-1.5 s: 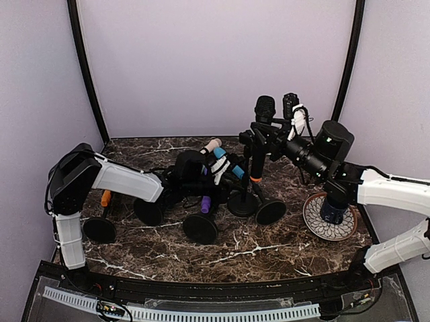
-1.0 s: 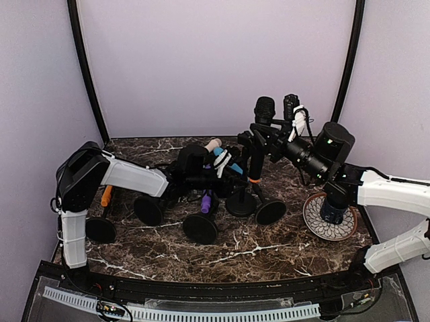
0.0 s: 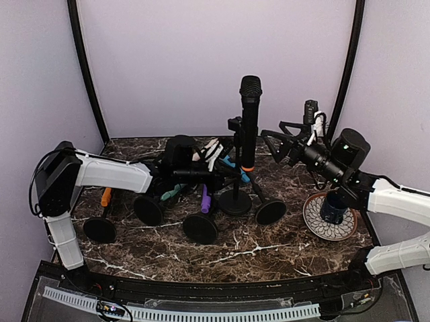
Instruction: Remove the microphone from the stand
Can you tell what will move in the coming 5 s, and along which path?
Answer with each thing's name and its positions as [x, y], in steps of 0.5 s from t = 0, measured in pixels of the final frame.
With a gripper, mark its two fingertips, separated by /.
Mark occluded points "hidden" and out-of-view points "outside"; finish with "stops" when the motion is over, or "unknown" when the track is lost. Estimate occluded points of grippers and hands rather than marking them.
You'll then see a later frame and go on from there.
black microphone with orange end: [250, 122] [240, 107] [229, 93] [226, 88] [228, 84] [216, 81] [216, 88] [244, 104] [247, 108] [244, 111] [242, 113]
black round-base microphone stand: [236, 173] [232, 168] [228, 163] [228, 161] [228, 159] [225, 150] [227, 150] [236, 154] [236, 157] [232, 169] [231, 172]
left gripper: [241, 174]/[239, 178] [237, 167]/[235, 172] [233, 161]/[231, 166] [232, 161]/[231, 165] [233, 158]/[232, 162] [232, 148]/[231, 153] [231, 146]/[230, 151] [226, 143]/[228, 150] [216, 142]/[222, 156] [224, 140]/[223, 160] [227, 142]/[229, 159]
right gripper: [262, 133]/[280, 124] [244, 157]/[256, 146] [226, 181]/[232, 167] [222, 180]/[227, 173] [222, 177]/[226, 172] [224, 167]/[228, 163] [223, 163]/[228, 159] [230, 161]/[235, 157] [230, 162]/[235, 158] [227, 175]/[231, 171] [226, 178]/[229, 174]

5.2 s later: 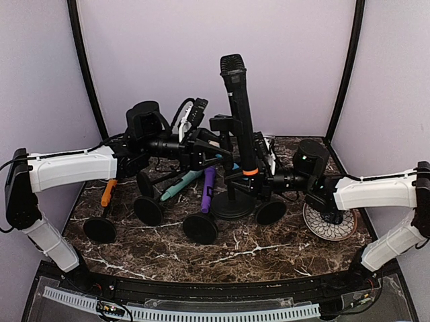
black microphone with orange end: [241, 113] [241, 113] [245, 132] [248, 148] [250, 155] [253, 161] [253, 162] [253, 162] [253, 162] [253, 162] [261, 163]
black round-base microphone stand: [230, 174] [232, 173] [232, 184] [233, 193] [234, 195] stops
left gripper: [228, 143]/[231, 156] [230, 145]/[232, 154] [234, 162]/[235, 168] [238, 175]/[237, 179] [239, 178]/[239, 184] [234, 171]/[238, 189] [221, 163]/[231, 182] [229, 165]/[231, 181] [237, 168]/[235, 178] stops
right gripper: [225, 180]/[228, 175] [228, 175]/[232, 171] [248, 168]/[255, 160] [264, 162]/[275, 151] [261, 157]/[272, 147] [257, 139]/[270, 130] [236, 137]/[253, 125] [236, 141]/[251, 131] [236, 143]/[250, 134] [236, 143]/[250, 134] [243, 141]/[257, 132]

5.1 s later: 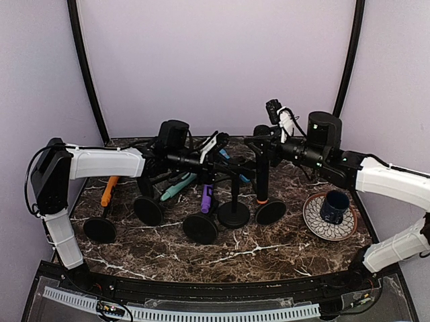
black microphone with orange end: [262, 163] [293, 150] [294, 161] [294, 164] [293, 170] [291, 171] stops
light blue microphone: [230, 164] [230, 164] [230, 164] [230, 164] [230, 164] [230, 164] [230, 164] [230, 164] [230, 164] [231, 158] [239, 136]
black telescopic microphone stand: [260, 195] [260, 195] [260, 195] [260, 195] [260, 195] [260, 195] [260, 195] [260, 195] [260, 195] [263, 189] [270, 174]
left gripper: [240, 170]/[239, 176] [218, 155]/[223, 170] [174, 135]/[182, 139] [151, 138]/[155, 141] [146, 146]/[149, 149] [143, 145]/[147, 148] [136, 141]/[139, 143] [135, 140]/[138, 142] [135, 140]/[138, 142] [138, 135]/[141, 137] [153, 121]/[155, 123]
right gripper: [245, 141]/[259, 132] [280, 123]/[293, 119] [283, 139]/[290, 135] [285, 147]/[295, 145] [284, 156]/[299, 159] [283, 153]/[299, 156] [286, 131]/[292, 127] [258, 171]/[263, 160] [250, 188]/[254, 179] [254, 186]/[257, 180] [261, 172]/[264, 169]

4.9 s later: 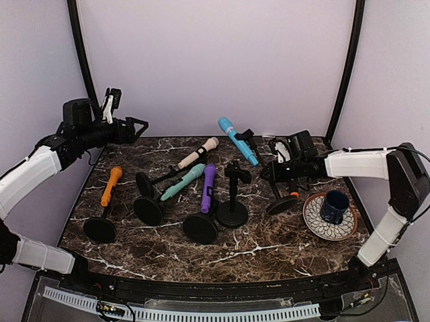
light blue microphone: [238, 141] [246, 97] [235, 85] [234, 84] [234, 84] [235, 87] [237, 89] [239, 96] [242, 101] stops
black telescopic microphone stand: [269, 177] [271, 148] [265, 140] [265, 139] [265, 138] [266, 141] [269, 143] [261, 151] [259, 158] [260, 162] [260, 161]
left gripper: [146, 123]/[148, 125] [203, 108]/[206, 110] [239, 96]/[243, 99] [240, 86]/[243, 89] [240, 80]/[243, 84] [241, 85]/[243, 89] [243, 88]/[245, 92] [245, 96]/[246, 99] [246, 100]/[248, 105] stops
right gripper: [261, 176]/[264, 172] [263, 148]/[267, 145] [256, 142]/[261, 139] [256, 141]/[261, 138] [257, 140]/[262, 138] [258, 143]/[263, 140] [260, 145]/[266, 142] [257, 147]/[271, 139] [261, 138]/[272, 130] [264, 131]/[269, 124] [260, 132]/[263, 127]

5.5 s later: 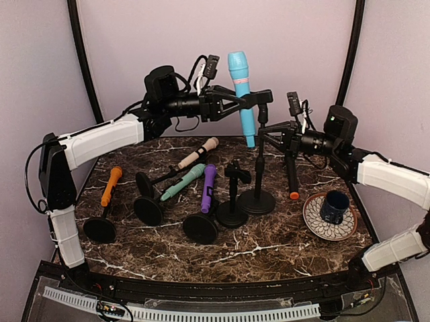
light blue microphone: [243, 98] [265, 75] [259, 37] [236, 38] [232, 34] [216, 30] [208, 26] [211, 33] [213, 34] [202, 27] [187, 23]
black telescopic microphone stand: [259, 160] [273, 140] [262, 105] [243, 106] [240, 103] [230, 98] [224, 95] [224, 104] [224, 109] [220, 104] [213, 95]
left gripper: [243, 97]/[247, 103] [245, 94]/[249, 107] [249, 122]/[257, 135] [242, 129]/[248, 137] [242, 129]/[245, 135] [234, 126]/[235, 130] [230, 125]/[231, 128] [229, 133]/[230, 136] [229, 141]/[230, 145] [227, 137]/[228, 142] [221, 125]/[222, 129]
right gripper: [259, 131]/[261, 127] [274, 113]/[278, 109] [265, 78]/[270, 76] [244, 78]/[248, 75] [241, 74]/[245, 70] [237, 80]/[253, 71] [220, 99]/[229, 90] [215, 103]/[220, 98] [215, 106]/[217, 101] [224, 116]/[226, 104] [217, 111]/[227, 102]

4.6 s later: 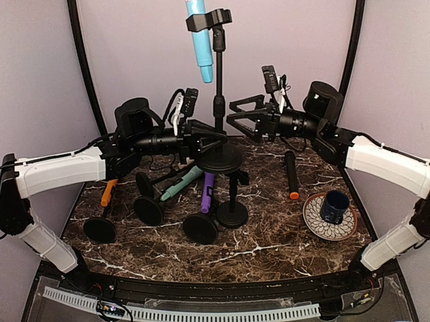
light blue microphone: [198, 25] [184, 22] [187, 26] [192, 30] [210, 33] [220, 42] [220, 63] [228, 73] [242, 79] [249, 82] [257, 85]
black telescopic microphone stand: [218, 101] [210, 93] [211, 95] [213, 99] [221, 109] [219, 115] [213, 121] [215, 129] [219, 136] [222, 136] [226, 137]
left gripper: [226, 135]/[227, 140] [218, 122]/[220, 126] [219, 123]/[220, 127] [220, 128]/[221, 132] [226, 142]/[227, 146] [224, 143]/[225, 147] [220, 135]/[221, 139] [221, 141]/[222, 145] [224, 149]/[226, 154] [227, 149]/[228, 154] [229, 150]/[230, 155]
right gripper: [227, 119]/[230, 105] [214, 108]/[226, 101] [202, 106]/[210, 100] [202, 107]/[209, 102] [211, 117]/[213, 112] [230, 114]/[231, 105] [232, 111]/[241, 102] [238, 101]/[246, 91] [247, 93]/[251, 81] [249, 94]/[255, 82] [252, 96]/[259, 83]

